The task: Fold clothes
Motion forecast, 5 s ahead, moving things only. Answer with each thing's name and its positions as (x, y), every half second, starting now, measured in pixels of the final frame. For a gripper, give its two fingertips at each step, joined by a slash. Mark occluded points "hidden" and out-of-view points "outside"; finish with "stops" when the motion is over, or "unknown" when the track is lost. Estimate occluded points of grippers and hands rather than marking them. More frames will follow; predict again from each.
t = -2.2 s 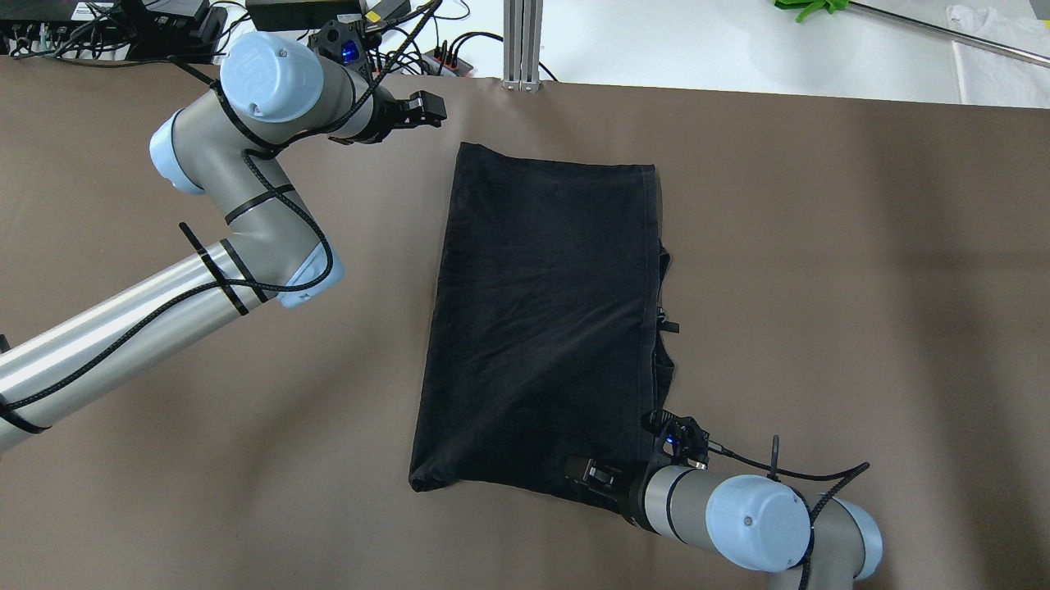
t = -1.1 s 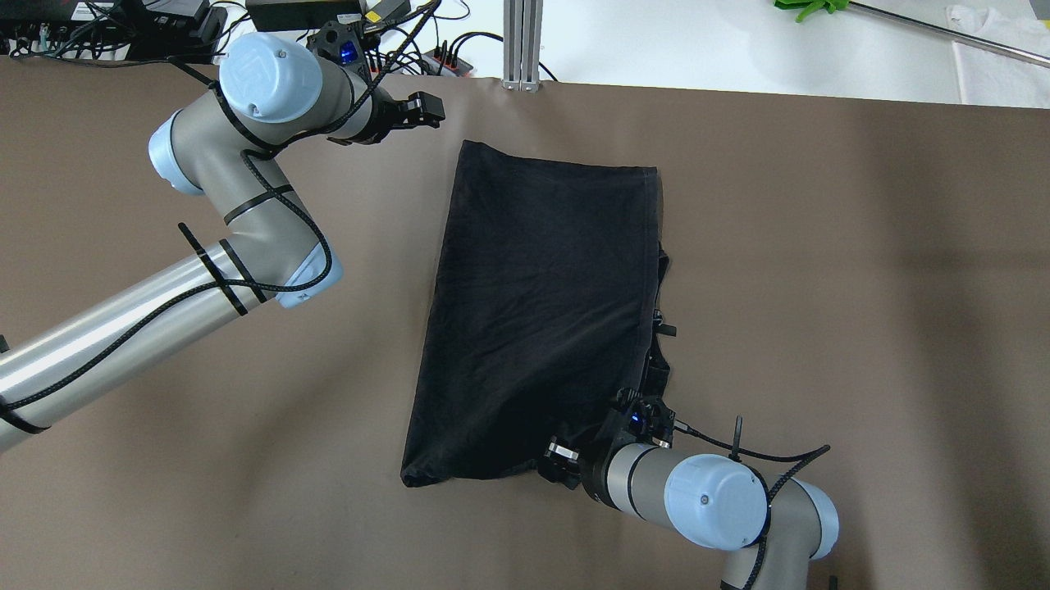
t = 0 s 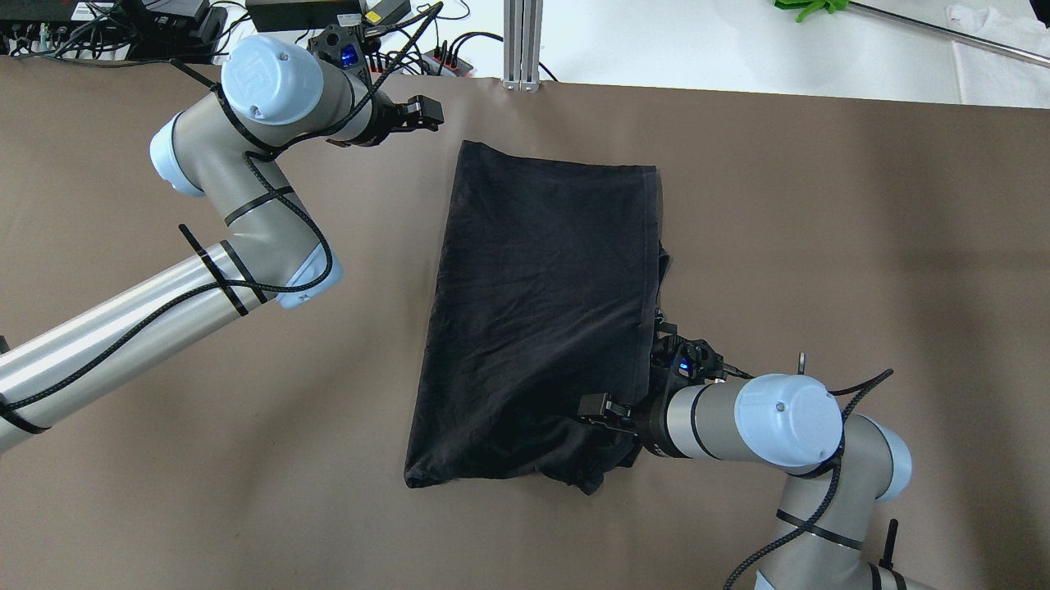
robot's left gripper: (380, 138)/(434, 125) (380, 137)/(434, 124) (381, 137)/(434, 124) (380, 137)/(434, 124) (381, 137)/(435, 124) (382, 151)/(435, 132) (408, 270)/(458, 238) (422, 398)/(472, 371) (407, 448)/(458, 426) (400, 469)/(452, 448) (406, 479)/(451, 462)
robot's right gripper: (584, 414)/(633, 434) (593, 422)/(645, 440) (592, 429)/(643, 446) (586, 428)/(632, 444) (598, 432)/(603, 434) (595, 431)/(599, 432) (597, 430)/(602, 431) (600, 423)/(604, 424) stops

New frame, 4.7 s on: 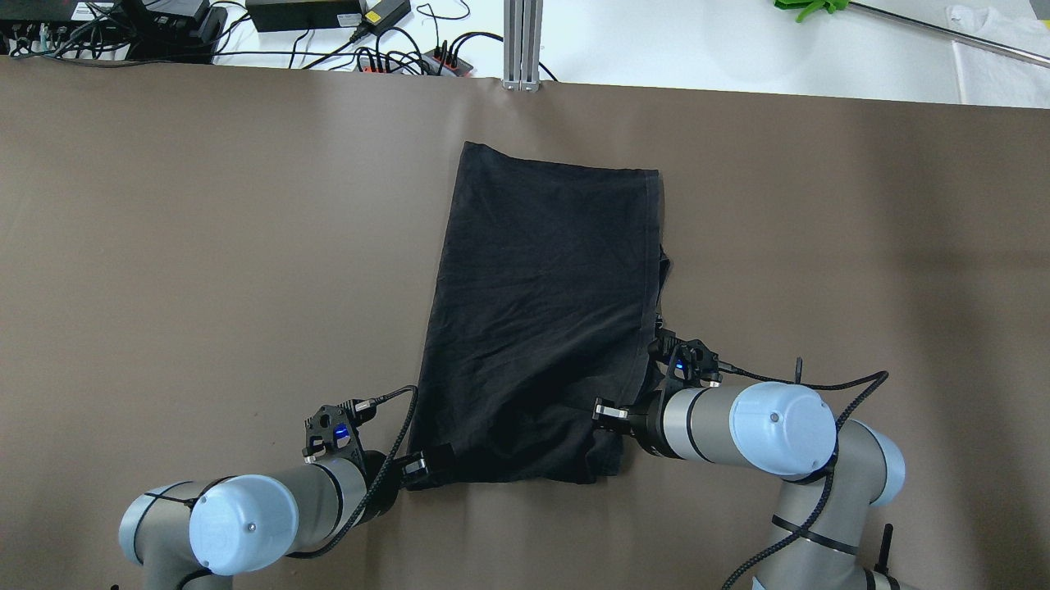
black garment: (540, 323) (540, 323) (546, 325) (559, 351) (569, 373) (571, 349) (573, 313) (570, 303) (572, 296) stops
robot's left gripper: (401, 475)/(452, 454) (414, 477)/(448, 464) (439, 473)/(442, 472) (415, 477)/(418, 476) (433, 481)/(436, 480) (439, 422)/(441, 421) (452, 331)/(455, 329) (461, 256)/(464, 254) (466, 234)/(468, 233) (472, 228)/(475, 227) (470, 227)/(485, 218)
robot's right gripper: (601, 419)/(605, 420) (601, 418)/(605, 420) (604, 418)/(608, 419) (643, 441)/(648, 442) (653, 468)/(658, 469) (636, 414)/(640, 416) (651, 344)/(655, 347) (636, 306)/(640, 308) (638, 278)/(642, 281) (640, 268)/(643, 271) (640, 251)/(660, 264)

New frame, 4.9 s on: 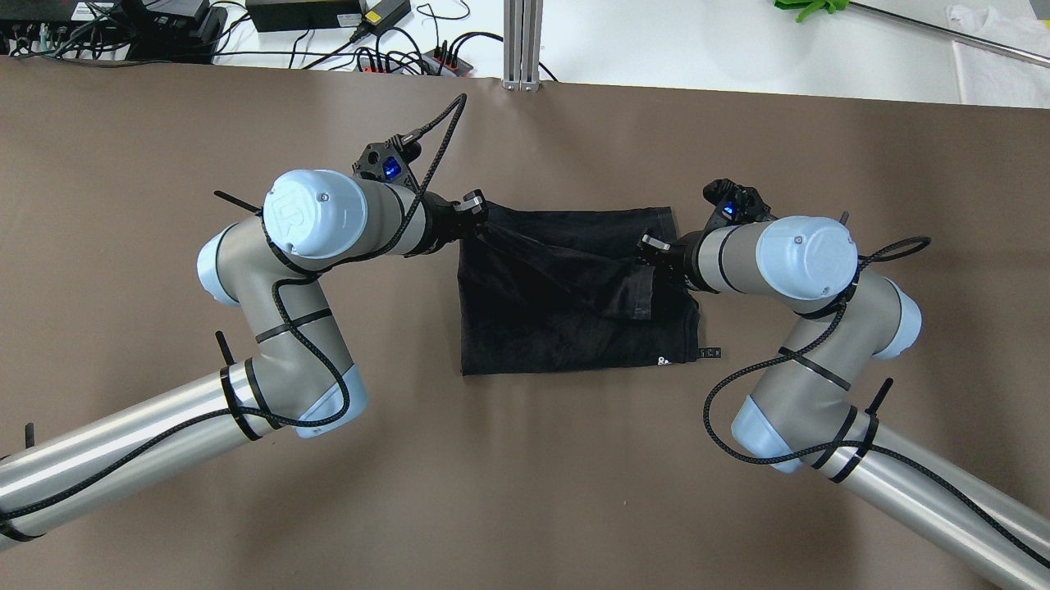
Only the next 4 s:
robot's left gripper: (471, 229)/(480, 224) (427, 189)/(471, 161) (376, 156)/(425, 123) (353, 149)/(403, 118) (341, 157)/(389, 127) (335, 162)/(383, 132) (331, 155)/(379, 124) (202, 89)/(256, 69) outside/(54, 102)
robot's right gripper: (643, 258)/(654, 265) (616, 231)/(662, 261) (568, 300)/(619, 321) (551, 327)/(605, 336) (562, 296)/(614, 298) (583, 221)/(635, 217) (641, 155)/(693, 145) (772, 135)/(825, 116) (977, 171)/(1037, 141)

